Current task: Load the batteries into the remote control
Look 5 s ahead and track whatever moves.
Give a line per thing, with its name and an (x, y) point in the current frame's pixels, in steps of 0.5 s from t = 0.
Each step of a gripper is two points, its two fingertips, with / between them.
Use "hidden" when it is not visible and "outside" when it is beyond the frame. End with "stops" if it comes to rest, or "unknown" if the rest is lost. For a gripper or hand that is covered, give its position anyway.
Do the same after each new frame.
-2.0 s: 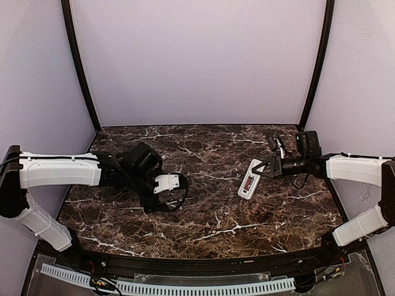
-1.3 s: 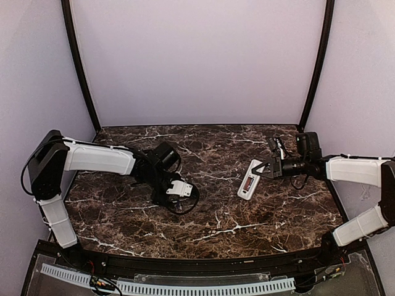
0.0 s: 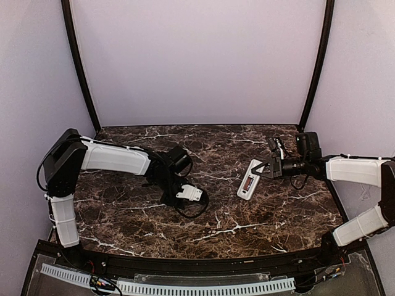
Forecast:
white remote control: (250, 179) (250, 179) (249, 179) (236, 190) (223, 199) (215, 204) (212, 204) (210, 204) stops
small dark battery: (178, 205) (177, 204) (177, 203) (185, 197) (192, 202) (200, 209) (205, 209) stops
robot's left gripper: (187, 200)/(183, 209) (183, 198)/(182, 204) (181, 201)/(181, 203) (188, 200)/(189, 202) (191, 196)/(192, 197) (200, 209)/(202, 210) (207, 209)/(209, 209) (204, 208)/(205, 208) stops
robot's right gripper: (253, 171)/(254, 172) (253, 171)/(254, 172) (252, 171)/(253, 172) (242, 177)/(243, 178) (224, 192)/(225, 193) (218, 195)/(219, 197) (214, 195)/(215, 198) stops

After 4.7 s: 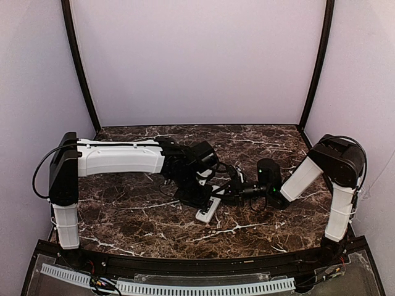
white remote control: (209, 204) (209, 205) (210, 207) (211, 208) (212, 210) stops
robot's left gripper: (201, 208)/(206, 209) (201, 204)/(210, 206) (186, 176)/(200, 191) (198, 207)/(197, 219) (204, 220)/(202, 227) (207, 218)/(205, 225) (208, 218)/(206, 225) (208, 219)/(206, 225) (209, 220)/(208, 223) stops
robot's right gripper: (212, 195)/(213, 197) (212, 195)/(213, 198) (213, 197)/(213, 200) (214, 198)/(214, 201) (212, 200)/(212, 203) stops

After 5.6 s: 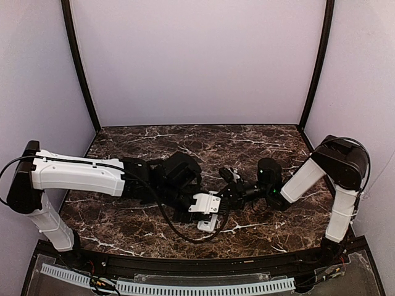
white remote control: (209, 212) (213, 203) (214, 201) (214, 199) (214, 199) (215, 197) (224, 190) (232, 188) (234, 190) stops
small dark battery: hidden (211, 206) (212, 204) (212, 203) (212, 202) (213, 200) (222, 194) (230, 192) stops
robot's left gripper: (211, 209)/(208, 219) (199, 179)/(208, 209) (197, 192)/(207, 210) (201, 195)/(208, 205) (205, 199)/(211, 208) (206, 199)/(210, 204) (200, 188)/(209, 198) (169, 162)/(186, 171) (167, 173)/(186, 174) (170, 176)/(189, 176) (171, 181)/(188, 182)
robot's right gripper: (211, 201)/(212, 204) (215, 193)/(215, 195) (216, 188)/(216, 190) (216, 189)/(216, 191) (216, 189)/(217, 190) (217, 187)/(217, 189) (224, 183)/(224, 185) (236, 179)/(237, 180) stops

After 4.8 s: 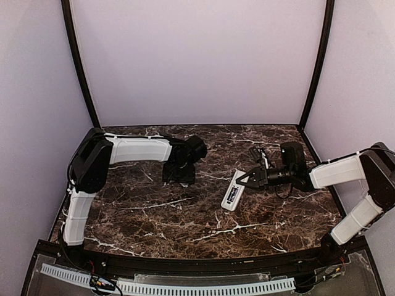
white remote control: (234, 191) (234, 191) (234, 191) (234, 191) (234, 191) (231, 189) (227, 189) (224, 189) stops
small dark battery: (231, 194) (231, 194) (231, 194) (231, 194) (231, 194) (229, 193) (225, 192) (222, 192) stops
white battery cover: (182, 183) hidden hidden hidden hidden hidden hidden (213, 187) (216, 189) stops
robot's left gripper: (170, 180)/(188, 181) (173, 183)/(186, 185) (173, 186)/(182, 189) (171, 184)/(179, 185) (168, 181)/(175, 183) (169, 181)/(174, 183) (181, 183)/(186, 186) (202, 189)/(206, 194) (207, 192)/(212, 196) (210, 192)/(214, 196) (212, 191)/(216, 195)
robot's right gripper: (237, 181)/(238, 182) (237, 181)/(238, 183) (237, 181)/(238, 183) (237, 181)/(238, 183) (237, 181)/(238, 182) (236, 181)/(236, 182) (232, 177)/(232, 179) (227, 180)/(228, 182) stops

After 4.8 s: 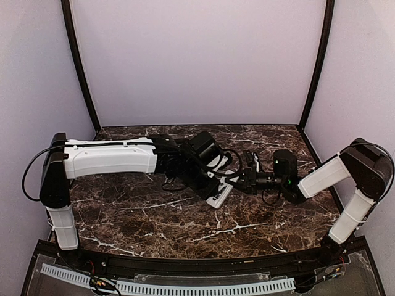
robot's left gripper: (212, 190)/(216, 194) (211, 191)/(215, 195) (211, 191)/(216, 195) (212, 193)/(216, 196) (211, 192)/(216, 195) (212, 191)/(218, 194) (213, 191)/(219, 195) (209, 187)/(222, 196) (206, 176)/(226, 189) (203, 182)/(218, 190) (207, 187)/(219, 193)

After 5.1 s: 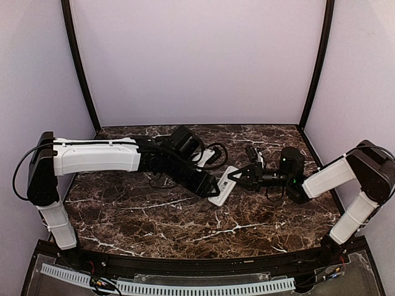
white remote control: (224, 186) (224, 186) (224, 182) (223, 171) (221, 164) (220, 154) (218, 144) (219, 139) (221, 143) (223, 147) (242, 150)
white battery cover: (222, 190) (222, 189) (222, 186) hidden hidden hidden (214, 144) (215, 143) (216, 147) (215, 151) hidden
robot's left gripper: (207, 188)/(218, 194) (210, 188)/(217, 192) (204, 187)/(216, 193) (199, 163)/(215, 177) (206, 166)/(224, 183) (210, 169)/(221, 178) (208, 160)/(215, 169) (218, 150)/(220, 159) (220, 155)/(221, 164) (211, 153)/(216, 167) (185, 136)/(201, 143)
robot's right gripper: (229, 176)/(229, 179) (229, 176)/(229, 178) (228, 173)/(227, 175) (227, 152)/(228, 153) (224, 157)/(225, 158) (222, 154)/(225, 155) (230, 144)/(231, 143) (235, 139)/(225, 128) (221, 138)/(214, 132) (219, 139)/(215, 135) (238, 149)/(245, 150)

